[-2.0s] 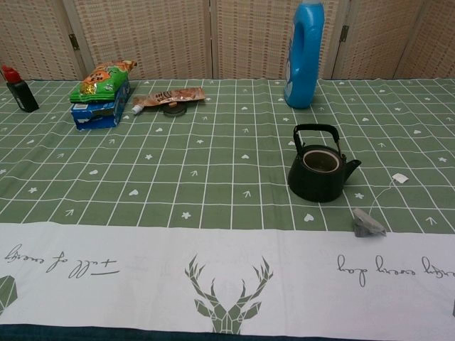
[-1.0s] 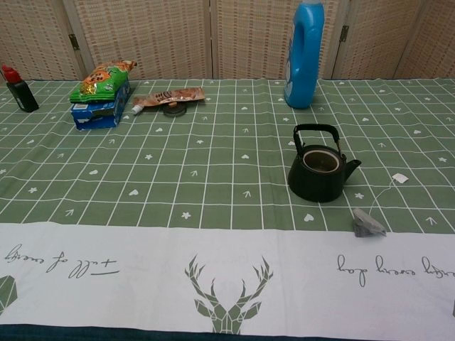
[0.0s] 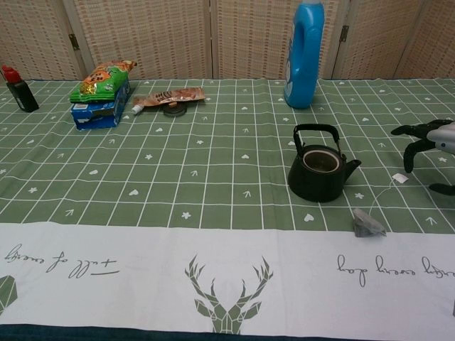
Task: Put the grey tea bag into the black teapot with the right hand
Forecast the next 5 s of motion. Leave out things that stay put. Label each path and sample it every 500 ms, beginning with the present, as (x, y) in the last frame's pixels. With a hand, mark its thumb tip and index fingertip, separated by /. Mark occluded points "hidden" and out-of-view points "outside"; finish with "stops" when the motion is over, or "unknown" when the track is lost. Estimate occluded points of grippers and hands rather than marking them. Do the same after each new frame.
grey tea bag: (368, 224) (368, 224) (368, 224) (368, 224) (368, 224) (368, 224) (368, 224) (370, 211) (368, 160) (339, 150) (321, 153)
right robot hand: (429, 187)/(409, 172) (414, 184)/(398, 171) (409, 185)/(395, 172) (405, 183)/(395, 173) (405, 184)/(395, 175) (408, 185)/(407, 179) (410, 170)/(410, 164) (410, 128)/(410, 121) (402, 71)/(403, 64) (371, 46)/(372, 38) (344, 59)/(345, 51)

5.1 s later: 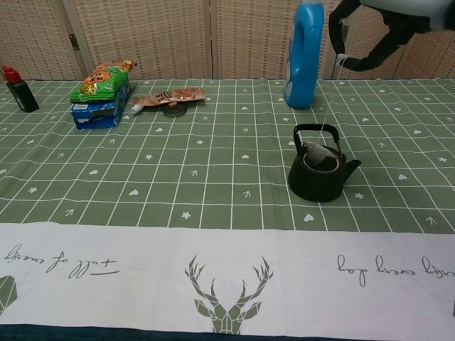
right robot hand: (339, 62)/(340, 54) (349, 88)/(348, 80) (374, 130)/(370, 122) (406, 155)/(383, 136) (428, 172)/(366, 117) (427, 166)/(358, 114) (398, 173)/(339, 132) (374, 186)/(323, 150) (361, 190)/(314, 157) (356, 198)/(311, 164) (357, 203)/(314, 168)

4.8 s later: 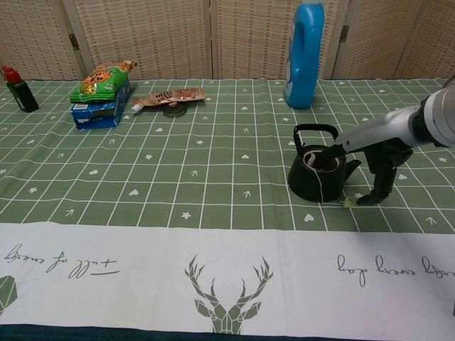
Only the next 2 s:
right robot hand: (357, 202)/(314, 168) (356, 203)/(314, 168) (378, 170)/(324, 133) outside outside

